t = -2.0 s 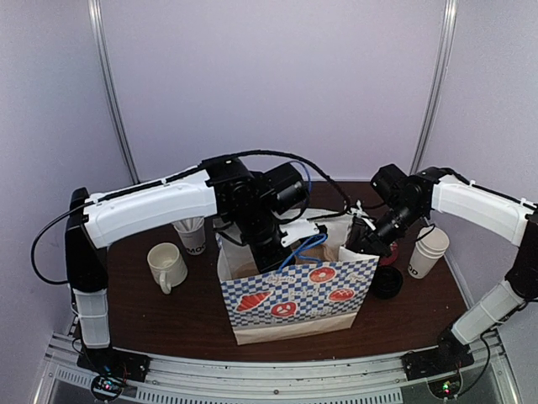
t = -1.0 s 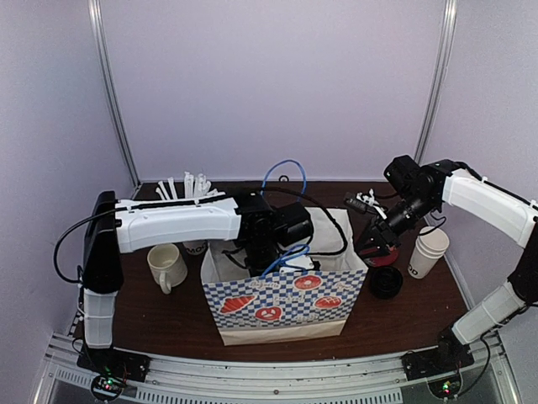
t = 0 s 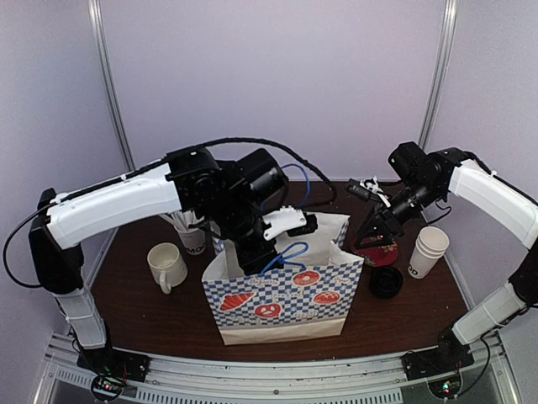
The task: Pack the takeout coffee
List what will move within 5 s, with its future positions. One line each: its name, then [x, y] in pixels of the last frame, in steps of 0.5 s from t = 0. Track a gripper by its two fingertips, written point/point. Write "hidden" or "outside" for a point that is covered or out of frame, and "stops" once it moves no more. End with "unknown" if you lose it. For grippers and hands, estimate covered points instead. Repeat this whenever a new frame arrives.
blue checkered paper bag: [282, 278] [282, 278] [282, 278] [282, 278] [282, 279] [233, 275] [222, 273] [226, 273] [228, 273] [231, 273] [281, 268]
robot's left gripper: [272, 255]/[280, 279] [260, 196]/[273, 229] [259, 186]/[270, 202] [269, 192]/[276, 201] [267, 206]/[267, 206] [212, 208]/[212, 208] [174, 213]/[175, 213] [181, 203]/[192, 215] [163, 203]/[187, 225] [209, 233]/[212, 235] [256, 227]/[256, 227]
robot's right gripper: [356, 246]/[358, 236] [357, 245]/[358, 235] [362, 244]/[363, 231] [363, 244]/[365, 232] [360, 233]/[362, 222] [341, 215]/[345, 207] [317, 212]/[325, 204] [303, 207]/[315, 198] [314, 191]/[320, 179] [324, 216]/[324, 200] [346, 225]/[339, 207]

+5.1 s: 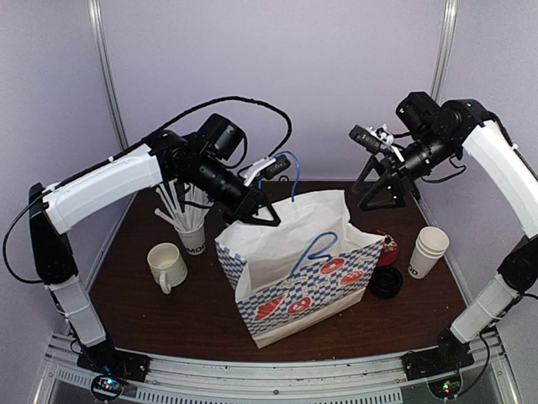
blue checkered paper bag: [299, 266] [318, 251] [290, 222] [280, 230] [289, 240] [307, 258] [321, 282] [321, 282] [321, 281] [332, 291] [328, 309]
brown cardboard cup carrier: hidden hidden [289, 245] [277, 244] [280, 244] hidden hidden hidden hidden hidden [314, 330]
white coffee cup with black lid: hidden [249, 246] hidden [215, 229] [215, 229] [215, 229] [215, 229] hidden [215, 229] [215, 229] hidden
white coffee cup with black lid: [240, 225] [240, 225] hidden hidden [244, 200] [248, 199] [256, 195] [268, 194] [276, 194] [276, 194] hidden
robot's left gripper: [278, 223]/[278, 223] [303, 208]/[311, 215] [244, 183]/[258, 203] [253, 210]/[262, 223] [279, 209]/[282, 214] [300, 199]/[302, 201] [296, 229]/[305, 251] [369, 303]/[369, 343] [401, 308]/[402, 315] [389, 264]/[389, 264] [326, 227]/[327, 228]
robot's right gripper: [361, 208]/[354, 192] [393, 191]/[388, 176] [386, 193]/[382, 180] [378, 189]/[375, 179] [374, 181]/[374, 171] [373, 178]/[374, 165] [386, 226]/[385, 202] [424, 253]/[430, 227] [425, 225]/[437, 206] [423, 218]/[435, 200] [417, 215]/[426, 198]

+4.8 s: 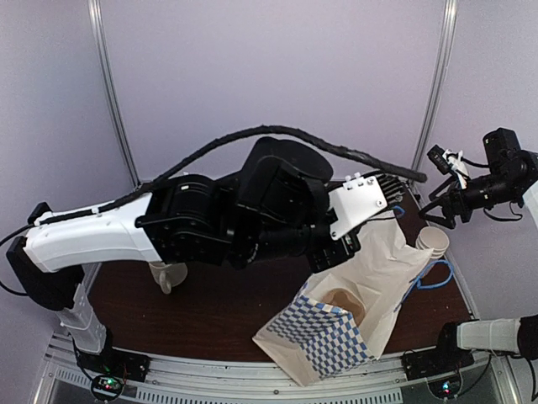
blue checkered paper bag: [346, 303] [307, 316] [293, 311] [285, 307] [285, 307] [293, 296] [314, 271] [328, 253] [330, 251] [332, 253] [334, 255]
brown cardboard cup carrier: [330, 320] [297, 342] hidden hidden hidden hidden hidden hidden hidden hidden hidden
stack of black lids: hidden [386, 282] [386, 282] [386, 282] [386, 282] [387, 282] [390, 283] [393, 283] stops
robot's left gripper: [361, 221]/[361, 221] [309, 229]/[309, 230] [269, 210]/[273, 219] [239, 178]/[260, 219] [151, 166]/[179, 195] [162, 178]/[195, 207] [193, 212]/[232, 225] [206, 222]/[241, 223] [204, 227]/[236, 225] stops
robot's right gripper: [419, 214]/[430, 198] [416, 217]/[423, 199] [397, 226]/[400, 209] [332, 236]/[327, 211] [294, 241]/[291, 230] [309, 226]/[309, 226] [359, 207]/[359, 207] [360, 207]/[360, 207] [364, 205]/[364, 205] [367, 212]/[367, 211] [366, 215]/[366, 214]

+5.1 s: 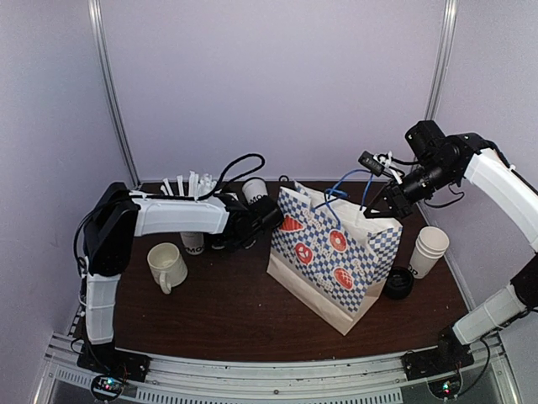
paper cup of wrapped straws: [191, 218] [188, 218] [187, 218] [187, 218] [188, 218] [189, 218] [181, 215] [170, 210] [159, 206] [150, 207] [141, 209]
robot's left gripper: [208, 231]/[240, 227] [205, 231]/[238, 232] [166, 240]/[185, 243] [129, 248]/[143, 242] [157, 225]/[170, 216] [165, 219]/[174, 214] [168, 227]/[175, 223] [174, 223]/[174, 223] [154, 217]/[154, 217] [129, 216]/[129, 216] [115, 214]/[127, 206]

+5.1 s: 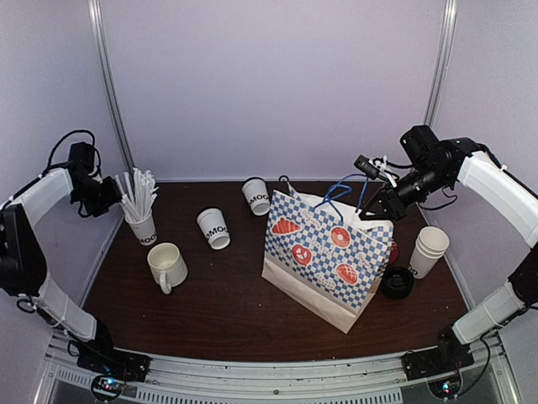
white coffee cup with black lid: [214, 228] [214, 228] [214, 228] [214, 228] [215, 219] [217, 210] [218, 203] [217, 207] [238, 223] [243, 225] [246, 226]
robot's left gripper: [109, 209]/[123, 199] [151, 181]/[177, 176] [188, 213]/[219, 207] [198, 223]/[227, 215] [200, 234]/[227, 226] [198, 231]/[222, 226] [214, 203]/[233, 209] [221, 203]/[227, 228] [244, 217]/[245, 247] [247, 220]/[247, 250] [249, 221]/[249, 251]
robot's right gripper: [361, 217]/[361, 217] [361, 217]/[361, 217] [361, 218]/[362, 217] [361, 220]/[363, 216] [362, 223]/[366, 214] [372, 207]/[376, 195] [370, 170]/[373, 155] [316, 199]/[310, 175] [279, 218]/[272, 195] [268, 220]/[263, 198] [263, 222]/[261, 202]

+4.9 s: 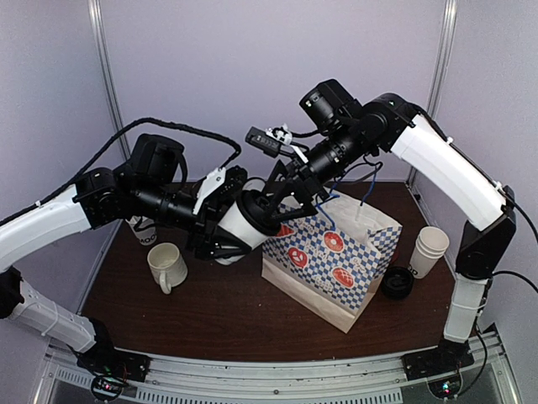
blue checkered paper bag: [330, 253] [330, 253] [330, 253] [330, 253] [330, 253] [330, 253] [328, 253] [314, 249] [298, 244] [282, 238] [271, 235]
white coffee cup with black lid: [246, 226] [246, 224] [264, 199] [341, 139] [374, 139] [382, 142] [384, 130] [377, 134] [359, 154] [340, 175] [326, 188]
robot's left gripper: [249, 220]/[249, 250] [246, 217]/[250, 248] [222, 195]/[235, 234] [255, 126]/[273, 148] [301, 164]/[314, 181] [309, 180]/[316, 193] [309, 189]/[310, 190] [284, 182]/[284, 182] [245, 201]/[245, 201] [233, 186]/[233, 186] [234, 186]/[235, 186]
robot's right gripper: [263, 221]/[261, 202] [263, 221]/[261, 201] [276, 203]/[278, 184] [368, 128]/[374, 115] [394, 150]/[406, 140] [399, 144]/[411, 135] [403, 131]/[414, 122] [399, 131]/[408, 123] [398, 128]/[405, 121] [371, 165]/[370, 144] [352, 198]/[350, 166]

